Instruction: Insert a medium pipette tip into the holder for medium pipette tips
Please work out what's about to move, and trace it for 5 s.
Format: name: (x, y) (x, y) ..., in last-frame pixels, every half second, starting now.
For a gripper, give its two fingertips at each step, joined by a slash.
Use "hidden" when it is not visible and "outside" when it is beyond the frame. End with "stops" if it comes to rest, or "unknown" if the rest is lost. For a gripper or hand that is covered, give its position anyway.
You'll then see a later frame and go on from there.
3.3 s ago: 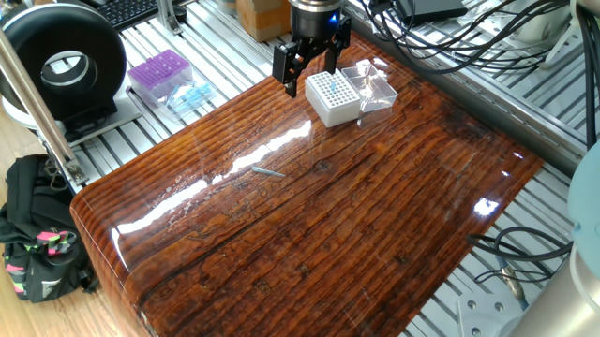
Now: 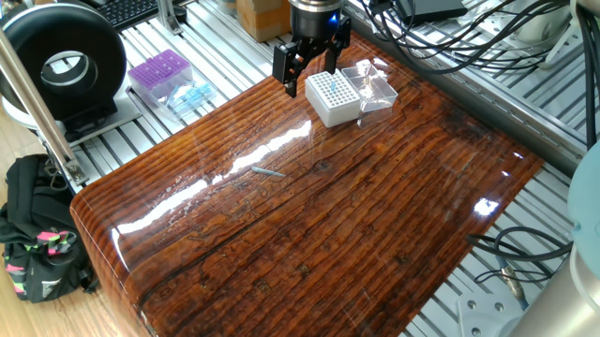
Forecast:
gripper: (291, 95)/(326, 75) (311, 91)/(311, 90) (315, 92)/(315, 92) (316, 93)/(316, 92) (314, 94)/(314, 94) (305, 96)/(305, 96) (284, 109)/(284, 109) (278, 119)/(278, 119) (280, 128)/(281, 128) (285, 130)/(285, 129) (287, 132)/(287, 132)

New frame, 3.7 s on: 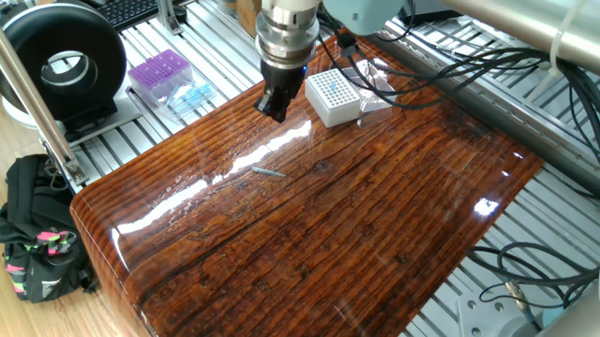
gripper: (277, 121)/(278, 120) (284, 128)/(284, 127) (286, 130)/(286, 130) (286, 134)/(286, 133) (285, 136)/(285, 136) (299, 140)/(300, 138) (295, 139)/(295, 139) (268, 145)/(270, 142) (261, 152)/(263, 148) (276, 157)/(278, 152) (272, 150)/(274, 145)

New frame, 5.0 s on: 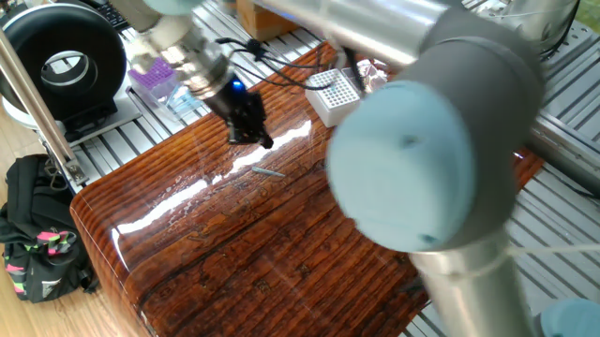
light blue pipette tip: (268, 172) (268, 172) (268, 172) (268, 172) (268, 172) (268, 172) (268, 172) (268, 172) (268, 172) (285, 177) (294, 183)
gripper: (267, 149)/(269, 145) (265, 163)/(267, 156) (275, 169)/(277, 162) (270, 175)/(273, 167) (265, 175)/(269, 164) (259, 172)/(262, 160) (255, 173)/(258, 162) (255, 171)/(256, 168) (255, 170)/(256, 169) (270, 176)/(270, 173) (278, 185)/(279, 181)

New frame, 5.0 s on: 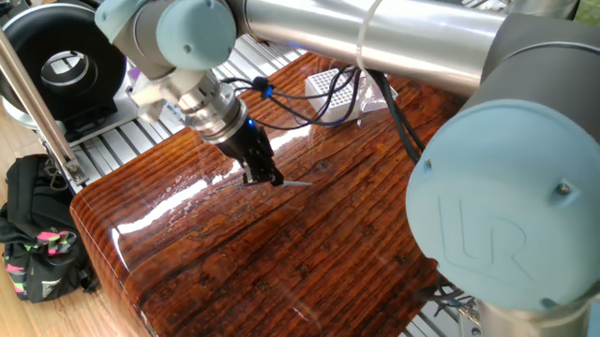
light blue pipette tip: (294, 183) (293, 189) (292, 191) (292, 191) (294, 190) (299, 188) (306, 185) (307, 187) (307, 189) stops
gripper: (279, 183)/(279, 180) (277, 191)/(277, 188) (277, 192)/(277, 189) (280, 191)/(280, 188) (280, 190)/(280, 188) (283, 188)/(283, 186) (290, 187)/(290, 183) (293, 191)/(293, 184) (292, 193)/(291, 186) (292, 194)/(291, 182) (288, 191)/(287, 178)

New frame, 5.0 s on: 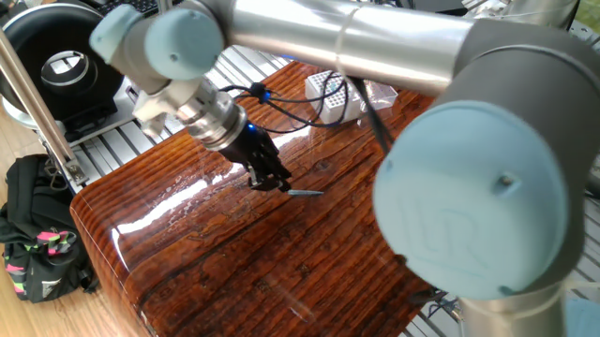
gripper: (286, 190)/(286, 177) (288, 183)/(288, 169) (295, 184)/(294, 170) (296, 187)/(295, 172) (301, 188)/(300, 174) (298, 190)/(298, 175) (297, 188)/(297, 173) (299, 188)/(300, 174) (295, 187)/(296, 173) (291, 187)/(292, 174) (290, 189)/(291, 176)

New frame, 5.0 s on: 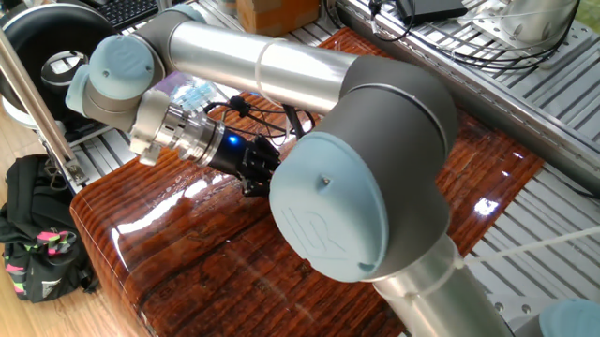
gripper: (295, 187)/(296, 173) (291, 187)/(292, 174) (290, 189)/(291, 176) (292, 191)/(293, 178) (293, 194)/(294, 181) (293, 196)/(294, 184) (294, 195)/(295, 183) (296, 194)/(297, 184) stops

